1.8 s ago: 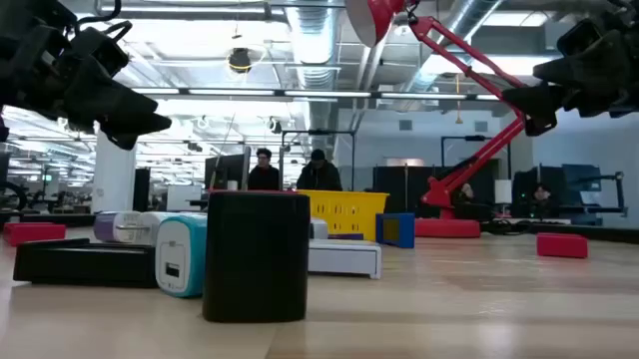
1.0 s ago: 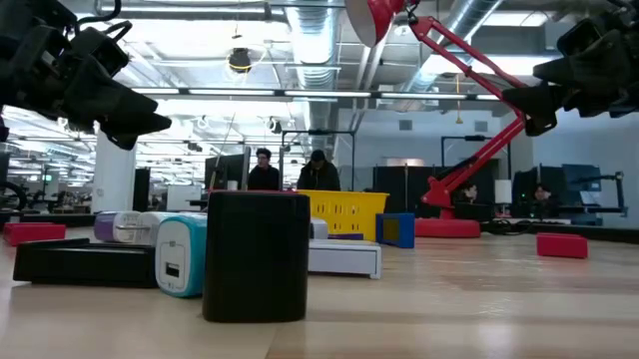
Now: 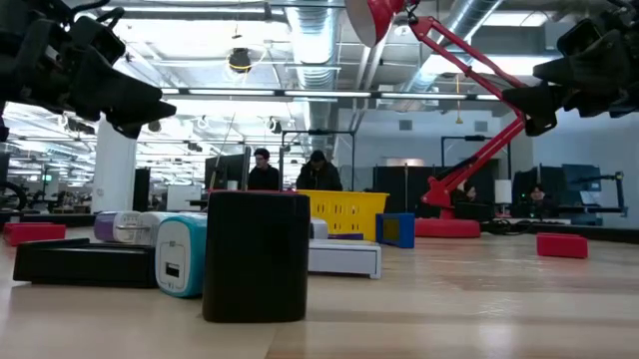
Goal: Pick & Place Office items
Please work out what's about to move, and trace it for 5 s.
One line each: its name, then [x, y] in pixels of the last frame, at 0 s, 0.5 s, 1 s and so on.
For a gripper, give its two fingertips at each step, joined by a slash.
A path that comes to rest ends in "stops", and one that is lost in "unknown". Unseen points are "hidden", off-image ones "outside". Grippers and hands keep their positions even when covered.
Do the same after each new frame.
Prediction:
blue digital timer: [395, 229] [395, 229] [395, 229] [395, 229] [395, 229] [395, 229] [395, 229] [394, 229] [391, 229] [387, 229] [394, 183]
robot's left gripper: [176, 111]/[163, 98] [178, 101]/[165, 83] [178, 99]/[166, 81] [180, 101]/[169, 84] [180, 101]/[169, 84] [180, 101]/[169, 84] [180, 101]/[168, 85] [180, 114]/[170, 99] [181, 122]/[170, 108] stops
robot's right gripper: [529, 76]/[502, 98] [521, 78]/[497, 97] outside/[501, 30] outside/[503, 18] outside outside/[468, 25] [395, 138]/[427, 160] [372, 213]/[408, 220] [371, 214]/[397, 219] [380, 227]/[397, 229] [388, 222]/[394, 223]

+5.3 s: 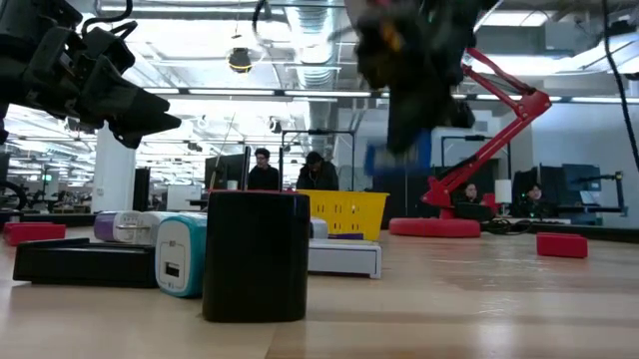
blue digital timer: [397, 155] [370, 131] [348, 174] [334, 183] hidden hidden hidden hidden hidden hidden hidden
robot's left gripper: [181, 125]/[170, 111] [181, 125]/[170, 111] [181, 126]/[170, 112] [181, 126]/[170, 112] [181, 133]/[172, 121] stops
robot's right gripper: [392, 152]/[396, 156] [361, 121]/[364, 124] [349, 183]/[350, 184] [342, 181]/[344, 182] [329, 206]/[330, 205] [332, 211]/[332, 210] [331, 215]/[331, 214] [335, 221]/[335, 220] [336, 222]/[337, 221] [337, 213]/[338, 212] [312, 149]/[320, 153]

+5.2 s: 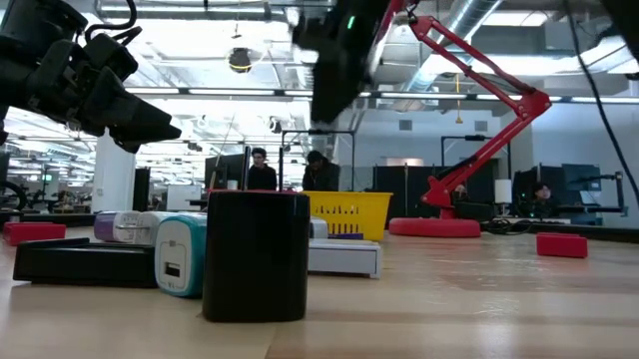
red digital timer: [562, 245] [562, 245] [562, 245] [562, 245] [562, 245] [562, 245] [562, 245] [559, 245] [538, 240] [461, 203] [384, 93]
robot's left gripper: [181, 135]/[172, 123] [181, 135]/[172, 123] [181, 135]/[172, 123] [183, 137]/[175, 125] [183, 137]/[176, 124] [183, 137]/[176, 124] [183, 137]/[176, 124] [183, 137]/[176, 124] [183, 136]/[176, 123] [193, 82]/[186, 59] outside
robot's right gripper: [316, 121]/[326, 122] [452, 92]/[467, 100] [545, 167]/[579, 181] [594, 172]/[556, 185] [584, 196]/[545, 203] [584, 198]/[531, 200] [589, 203]/[522, 202] [613, 256]/[532, 250] [579, 256]/[542, 253] [453, 213]/[447, 207] [378, 95]/[384, 97]

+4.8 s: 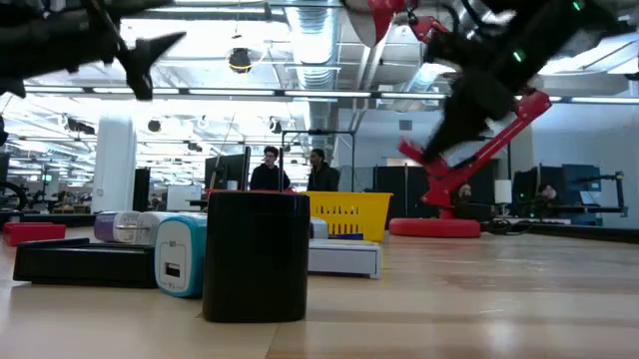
red digital timer: [423, 158] [350, 50] [312, 30] [295, 50] [282, 44] [277, 41] [274, 39] [275, 31] [277, 18] hidden [275, 0]
robot's left gripper: [187, 30]/[175, 1] outside [242, 30]/[243, 5] [267, 48]/[271, 25] [270, 47]/[273, 23] [271, 45]/[274, 28] [271, 44]/[273, 34] [272, 40]/[273, 32] [275, 1]/outside outside outside
robot's right gripper: [418, 159]/[420, 157] [338, 31]/[343, 33] [308, 41]/[311, 40] [293, 50]/[297, 46] [275, 42]/[281, 40] [271, 38]/[276, 37] [270, 37]/[276, 35] [270, 8]/[283, 15] outside outside outside

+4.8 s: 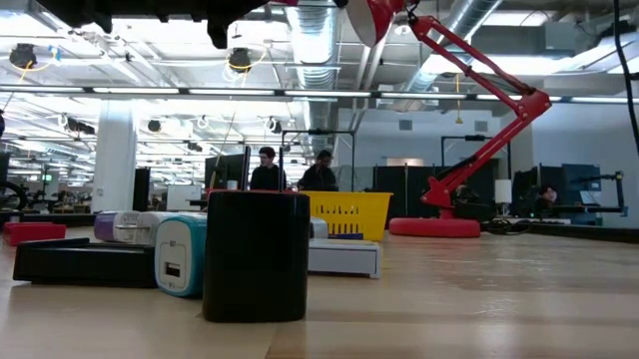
red digital timer: [275, 0] [275, 1] [278, 2] [291, 33] [313, 108] [335, 182] hidden hidden hidden hidden hidden
robot's left gripper: outside [275, 1]/outside [274, 2]/outside [239, 5]/outside outside outside stops
robot's right gripper: outside outside outside [303, 36]/[304, 41] [330, 151]/[331, 151] [335, 178]/[335, 178] [347, 202]/[347, 201] [336, 199]/[338, 199] [336, 218]/[337, 217] stops

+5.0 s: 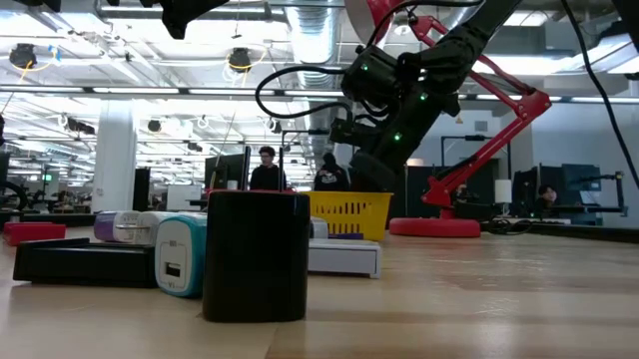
robot's left gripper: outside outside outside outside outside outside outside outside [227, 11]/outside [174, 114]/[166, 83] [144, 186]/[115, 182]
robot's right gripper: [339, 220]/[340, 218] [339, 220]/[340, 218] [339, 220]/[340, 218] [338, 221]/[341, 218] [336, 219]/[338, 216] [333, 216]/[336, 212] [305, 158]/[309, 157] [357, 93]/[360, 107] [416, 138]/[413, 157] [397, 133]/[402, 150] [385, 136]/[395, 152]

